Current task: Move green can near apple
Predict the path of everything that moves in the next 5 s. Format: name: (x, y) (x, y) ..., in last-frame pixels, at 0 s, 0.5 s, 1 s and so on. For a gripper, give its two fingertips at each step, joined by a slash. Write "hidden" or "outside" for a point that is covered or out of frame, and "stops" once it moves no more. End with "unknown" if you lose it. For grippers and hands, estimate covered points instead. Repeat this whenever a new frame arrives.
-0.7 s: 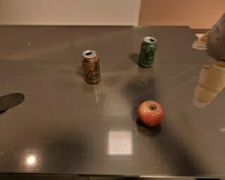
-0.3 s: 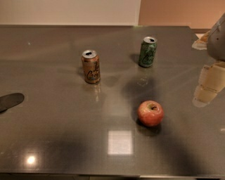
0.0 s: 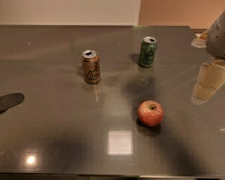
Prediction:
green soda can: (148, 52) (148, 52) (148, 52) (148, 52) (148, 52) (148, 52) (148, 52) (148, 52) (147, 51) (150, 52) (158, 55)
robot gripper: (197, 101)/(193, 44) (186, 88)/(186, 37) (173, 75)/(178, 32) (162, 65)/(170, 28) (152, 57)/(164, 27) (147, 55)/(158, 31) (145, 54)/(154, 36) (145, 54)/(151, 38) (146, 51)/(149, 41) (150, 52)/(153, 42) (159, 56)/(161, 43)

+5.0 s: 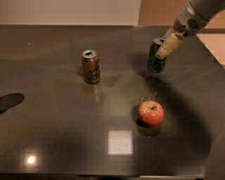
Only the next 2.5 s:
green soda can: (158, 55) (166, 66) (174, 77) (180, 88) (182, 98) (181, 96)
robot gripper: (159, 56)/(161, 43) (169, 68)/(168, 52) (180, 80)/(175, 61) (187, 91)/(180, 70) (191, 101)/(181, 78) (189, 99)/(180, 77)

